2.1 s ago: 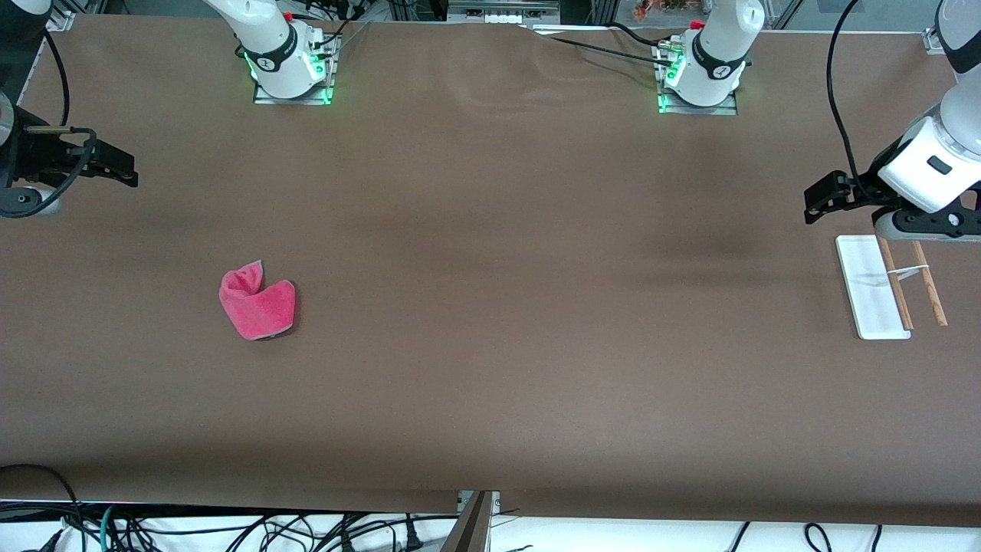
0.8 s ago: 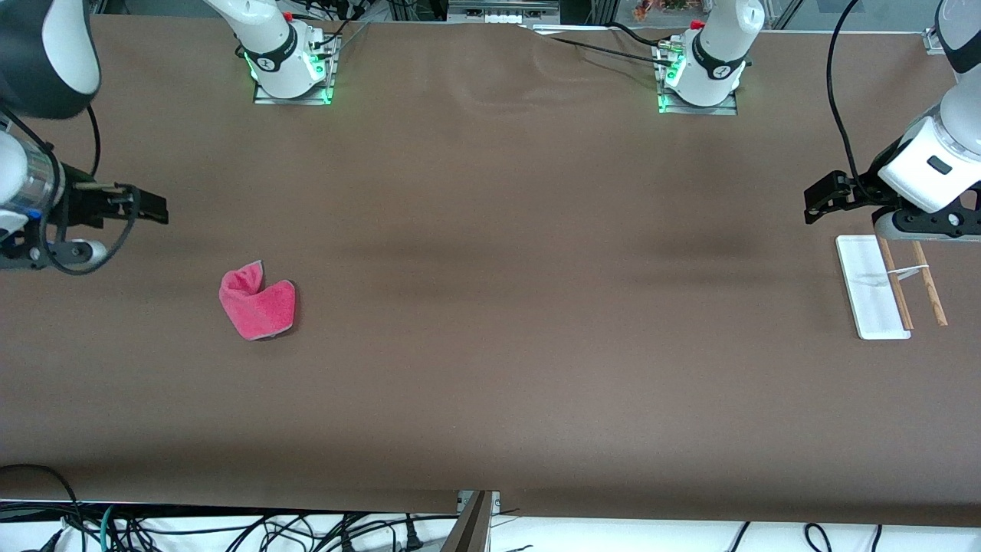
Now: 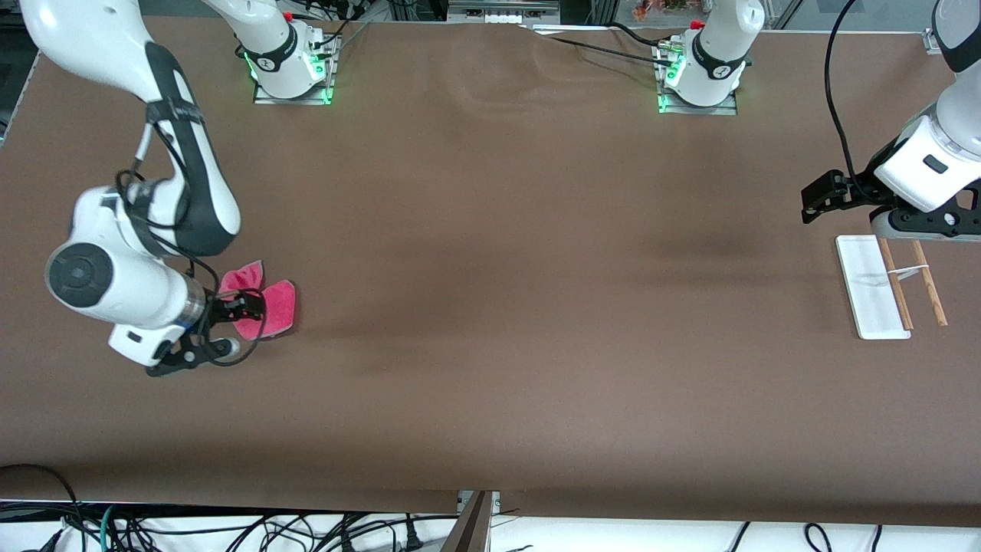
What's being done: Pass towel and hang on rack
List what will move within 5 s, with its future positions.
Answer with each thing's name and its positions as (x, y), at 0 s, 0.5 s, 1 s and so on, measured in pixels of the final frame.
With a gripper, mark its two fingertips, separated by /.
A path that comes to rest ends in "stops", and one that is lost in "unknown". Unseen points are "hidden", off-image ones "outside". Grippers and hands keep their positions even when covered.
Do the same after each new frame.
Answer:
pink and grey towel: (258, 304) (258, 304) (258, 304) (258, 303) (259, 303) (260, 302) (265, 296) (270, 292) (288, 301) (318, 292) (366, 268)
robot's right gripper: (206, 329)/(254, 315) (244, 352)/(284, 328) (265, 354)/(300, 328) (271, 351)/(303, 324) (280, 341)/(311, 315) (278, 332)/(307, 307) (286, 316)/(294, 309) (293, 304)/(293, 304) (278, 300)/(278, 299) (299, 284)/(299, 284) (341, 258)/(342, 257)

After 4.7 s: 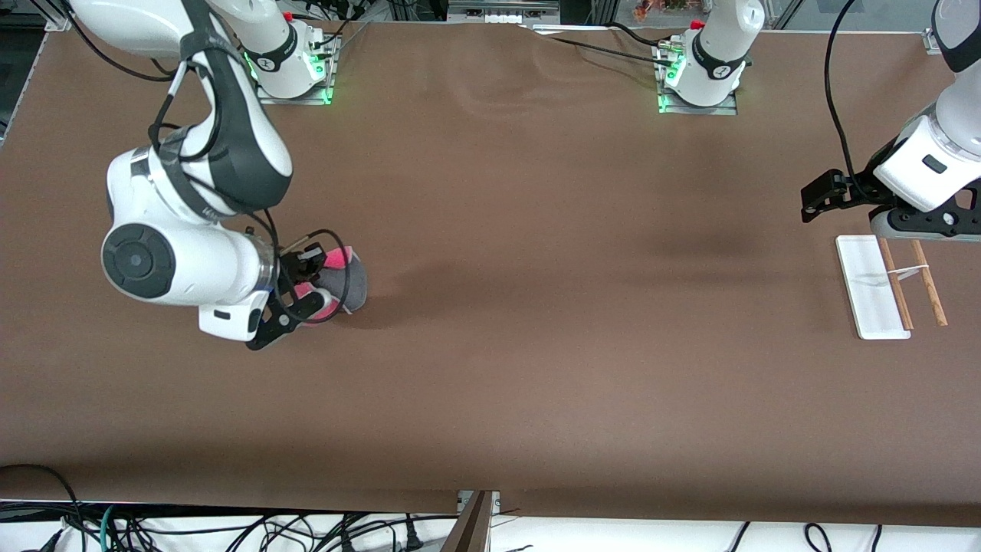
pink and grey towel: (333, 284) (392, 255) (467, 248) (531, 225) (532, 220) (528, 221) (530, 221) (530, 222) (544, 228) (583, 238) (747, 278)
robot's left gripper: (805, 216)/(867, 219) (800, 204)/(860, 207) (760, 193)/(812, 204) (679, 204)/(706, 239) (628, 203)/(640, 248) (564, 158)/(581, 211) (550, 165)/(565, 212) (549, 187)/(552, 196) (553, 192)/(553, 194) (604, 215)/(604, 216) (778, 262)/(779, 263)
robot's right gripper: (313, 275)/(313, 274) (381, 242)/(382, 241) (468, 231)/(469, 230) (540, 202)/(541, 202) (551, 197)/(552, 197) (553, 198)/(554, 197) (552, 198)/(553, 198) (551, 199)/(552, 198) (533, 211)/(560, 195) (465, 242)/(518, 218) (353, 278)/(406, 264)

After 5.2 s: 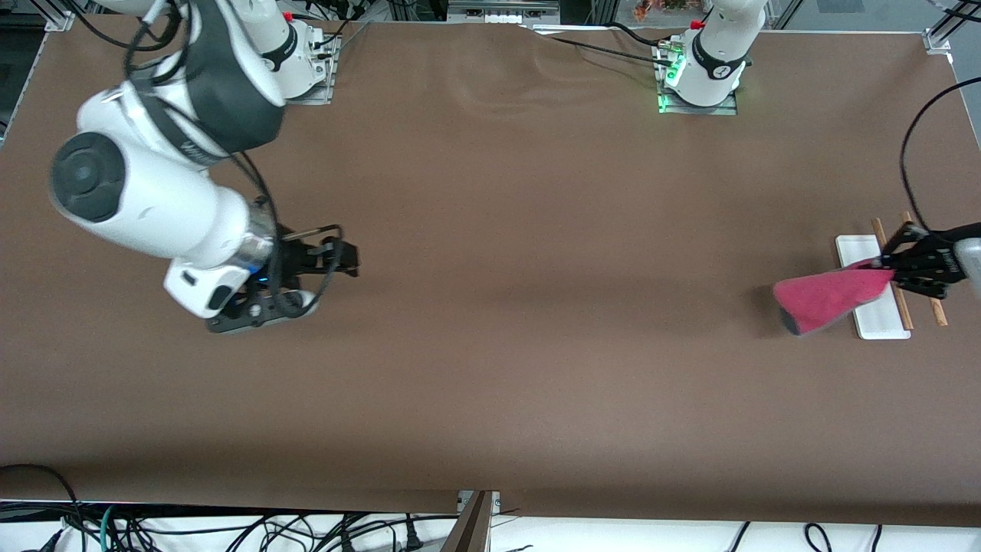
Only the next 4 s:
pink and grey towel: (825, 297) (897, 274) (911, 274) (906, 274) (896, 274) stops
robot's left gripper: (859, 273)/(859, 274) (934, 256)/(935, 257) outside (975, 272)/outside (972, 259)/outside outside (954, 231)/outside (836, 234)/(888, 251) (773, 205)/(836, 208)
robot's right gripper: (296, 285)/(349, 272) (142, 272)/(207, 267) (59, 218)/(130, 221) (37, 187)/(104, 188) (48, 176)/(114, 177) (69, 176)/(132, 175) stops

